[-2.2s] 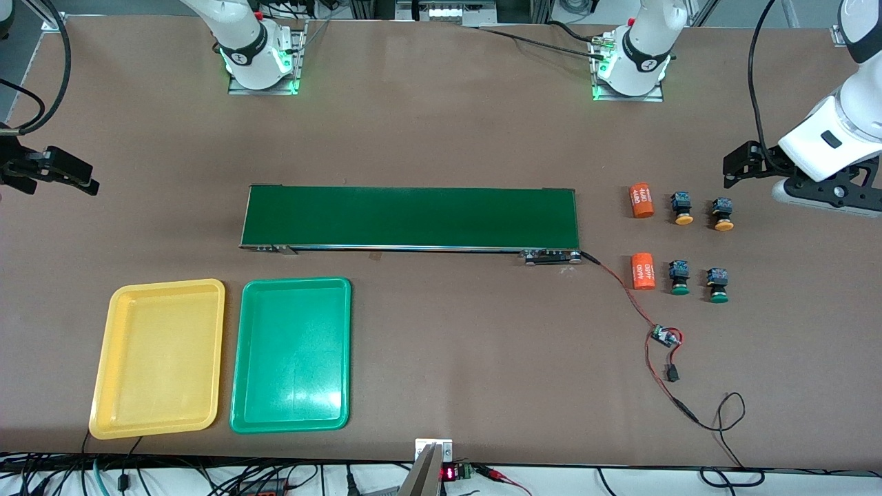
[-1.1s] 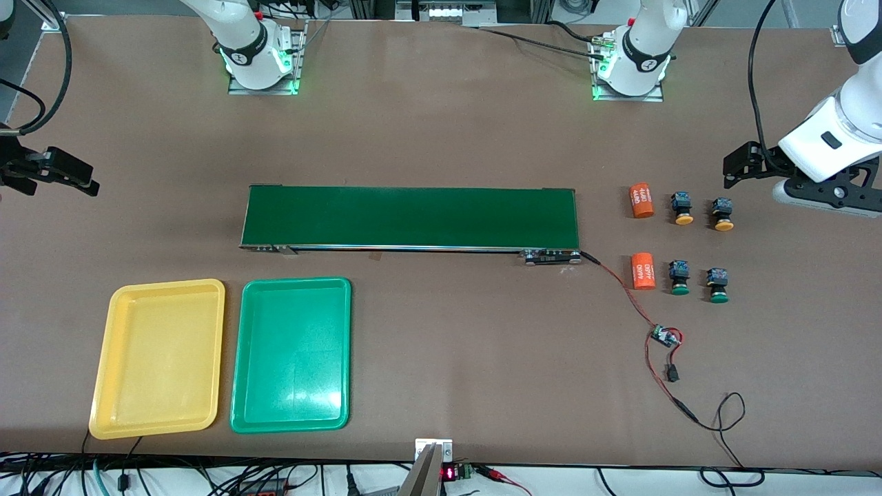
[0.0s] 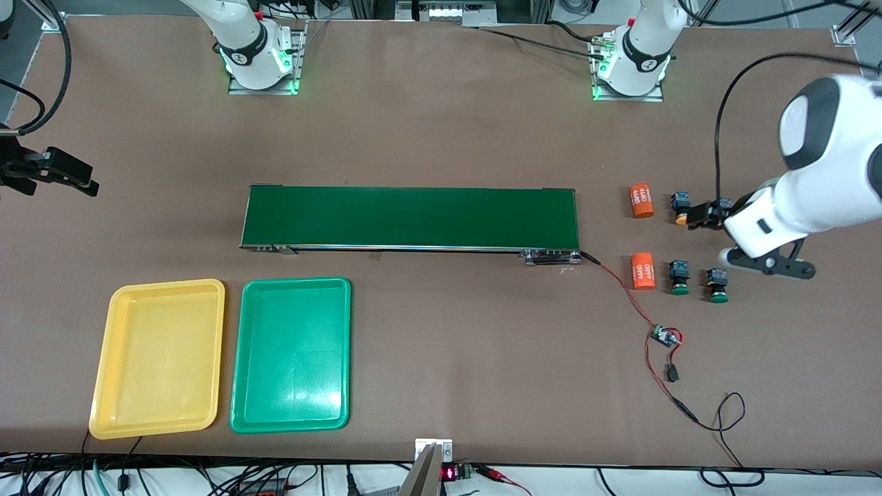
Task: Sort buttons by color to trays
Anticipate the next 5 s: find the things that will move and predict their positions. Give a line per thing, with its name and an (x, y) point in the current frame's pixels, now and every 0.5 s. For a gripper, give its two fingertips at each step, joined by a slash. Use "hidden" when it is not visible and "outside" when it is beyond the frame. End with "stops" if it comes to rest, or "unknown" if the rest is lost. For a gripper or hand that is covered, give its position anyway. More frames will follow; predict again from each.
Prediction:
orange cylinder: (642, 270) (642, 270) (642, 270) (642, 273) (639, 267) (629, 247) (570, 219) (552, 219) (535, 220) (526, 220) (521, 218)
robot's left gripper: (692, 224)/(740, 233) (654, 256)/(695, 262) (631, 269)/(666, 274) (626, 270)/(654, 273) (637, 277)/(657, 280) (616, 242)/(636, 249) (560, 206)/(573, 223) (541, 210)/(544, 230) (533, 213)/(533, 231) (533, 207)/(533, 235) (553, 190)/(562, 228)

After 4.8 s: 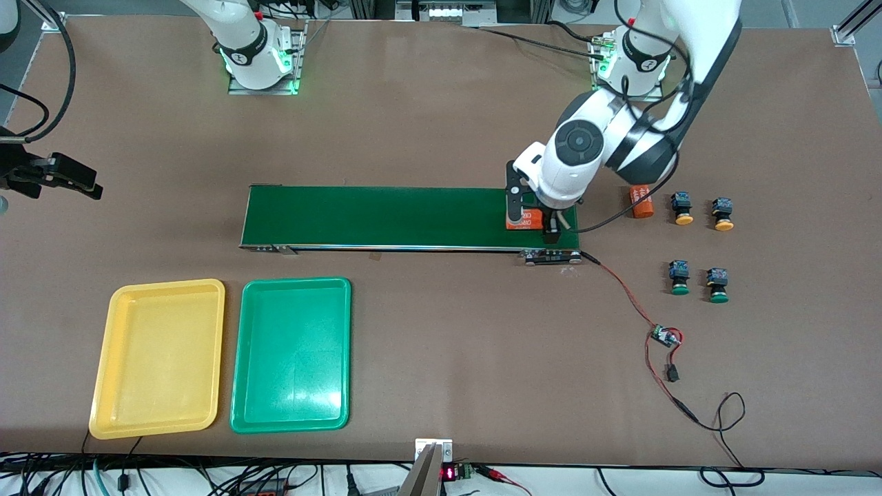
orange cylinder: (524, 219) (515, 215) (506, 211) (498, 211) (489, 211) (480, 211) (472, 211) (465, 211) (456, 211) (447, 211) (439, 211)
robot's left gripper: (543, 198)/(546, 234) (574, 185)/(599, 221) (622, 216)/(666, 233) (670, 248)/(715, 247) (652, 256)/(691, 254) (663, 262)/(700, 260) (656, 269)/(691, 268) (665, 273)/(683, 272) (666, 260)/(682, 261) (586, 232)/(602, 234) (524, 202)/(540, 203)

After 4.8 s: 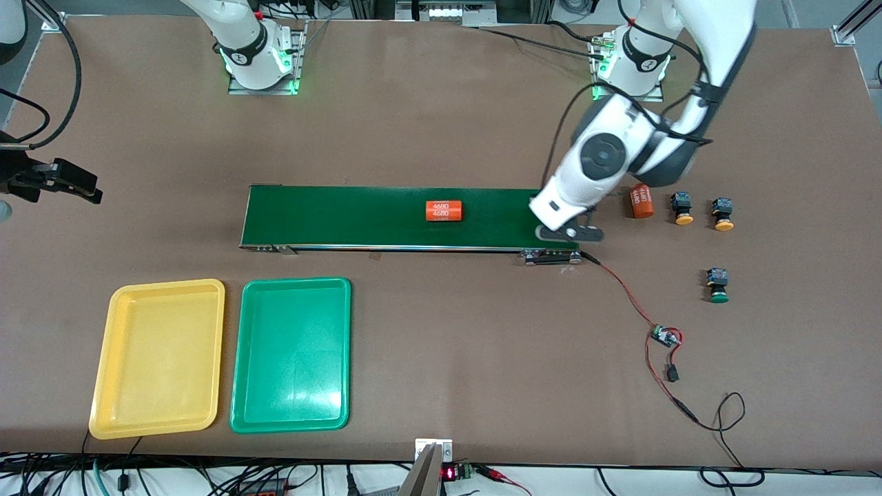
orange cylinder: (442, 211) (436, 211) (427, 214) (419, 212) (410, 213) (402, 214) (394, 214) (387, 214) (379, 214) (371, 214) (363, 214)
green push button: hidden hidden hidden (506, 208) (498, 208) (490, 208) (483, 208) (475, 208) (467, 208) (459, 208) (451, 208)
robot's left gripper: (547, 214)/(563, 215) (513, 204)/(528, 204) (505, 206)/(532, 206) (534, 205)/(574, 202) (638, 236)/(679, 233) (684, 263)/(723, 266) (700, 273)/(738, 278) (699, 278)/(737, 281) (705, 279)/(723, 281) (701, 269)/(718, 271) (622, 245)/(639, 248)

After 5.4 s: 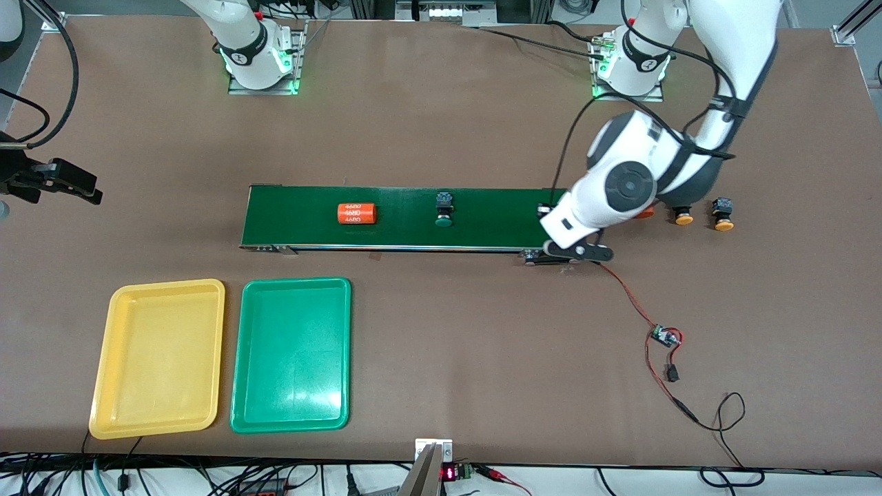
orange cylinder: (356, 214) (347, 214) (339, 214) (331, 213) (323, 212) (315, 212) (308, 212) (300, 212) (290, 212) (281, 212) (274, 212)
green push button: (444, 208) (435, 208) (426, 208) (419, 208) (411, 208) (402, 208) (394, 208) (386, 208) (378, 208) (372, 208) hidden
green push button: hidden hidden (511, 220) (506, 220) (498, 220) (490, 220) (481, 220) (473, 220) (465, 220) (457, 220) (449, 220)
robot's left gripper: (549, 219)/(566, 220) (514, 216)/(530, 217) (505, 214)/(533, 216) (535, 216)/(574, 216) (629, 225)/(668, 223) (639, 201)/(675, 201) (625, 202)/(659, 202) (627, 202)/(644, 202) (637, 203)/(655, 204) (633, 212)/(653, 218) (587, 208)/(601, 224)
robot's right gripper: (41, 198)/(97, 200) (41, 199)/(98, 200) (48, 203)/(103, 204) (54, 208)/(110, 209) (95, 219)/(148, 217) (167, 234)/(214, 227) (230, 237)/(274, 230) (288, 222)/(330, 220) (332, 216)/(371, 215) (345, 211)/(383, 210) (340, 205)/(377, 204)

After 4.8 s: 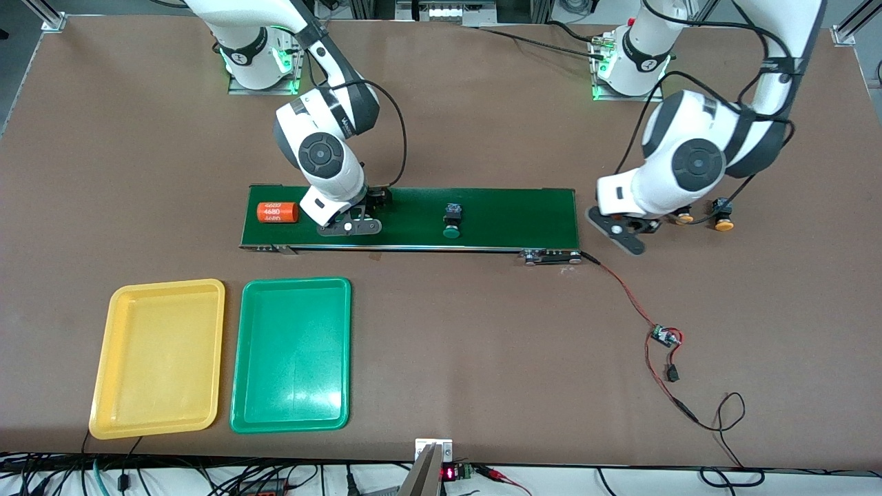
orange cylinder: (277, 212) (269, 211) (263, 211) hidden (245, 211) hidden hidden hidden hidden hidden hidden
green push button: (452, 220) (444, 220) (435, 219) (426, 219) (417, 219) (410, 219) (402, 219) (394, 219) (386, 219) (378, 219) (370, 219)
orange cylinder: hidden hidden (541, 218) (524, 214) (523, 215) (520, 212) (513, 213) (506, 213) (498, 214) (490, 214) (483, 214)
robot's left gripper: (604, 209)/(620, 222) (560, 212)/(566, 231) (540, 207)/(541, 226) (533, 207)/(535, 226) (530, 205)/(533, 227) (552, 200)/(560, 236) (635, 214)/(663, 248) (672, 212)/(714, 225) (685, 205)/(725, 209) (668, 205)/(704, 207) (660, 202)/(694, 204)
robot's right gripper: (342, 207)/(378, 205) (340, 204)/(373, 203) (340, 211)/(356, 211) (300, 247)/(317, 247) (269, 283)/(286, 284) (261, 309)/(278, 309) (259, 322)/(276, 321) (249, 322)/(284, 320) (254, 289)/(294, 287) (298, 244)/(337, 246) (321, 221)/(360, 226)

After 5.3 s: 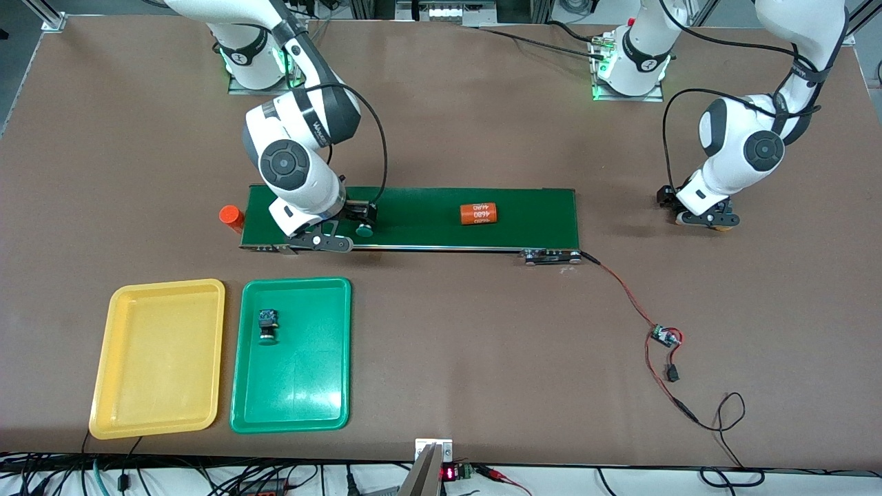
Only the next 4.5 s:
green push button: (365, 219) (357, 219) hidden hidden hidden hidden hidden hidden (305, 329) (305, 329)
orange cylinder: (478, 214) (470, 214) (462, 214) (455, 214) (448, 214) (440, 214) (433, 214) (425, 213) (417, 212) (410, 212)
yellow push button: (682, 208) (682, 210) hidden hidden hidden hidden hidden (511, 211) (507, 211) (498, 211)
robot's left gripper: (661, 203)/(690, 205) (669, 205)/(684, 206) (677, 207)/(693, 209) (617, 211)/(633, 214) (542, 194)/(558, 195) (515, 203)/(530, 203) (513, 203)/(529, 203) (505, 202)/(540, 203) (554, 217)/(591, 211) (645, 232)/(684, 226)
robot's right gripper: (325, 215)/(363, 221) (332, 212)/(370, 217) (333, 215)/(369, 220) (337, 221)/(353, 224) (330, 238)/(346, 240) (302, 271)/(318, 272) (300, 308)/(317, 308) (291, 331)/(307, 331) (291, 332)/(315, 332) (272, 320)/(312, 320)

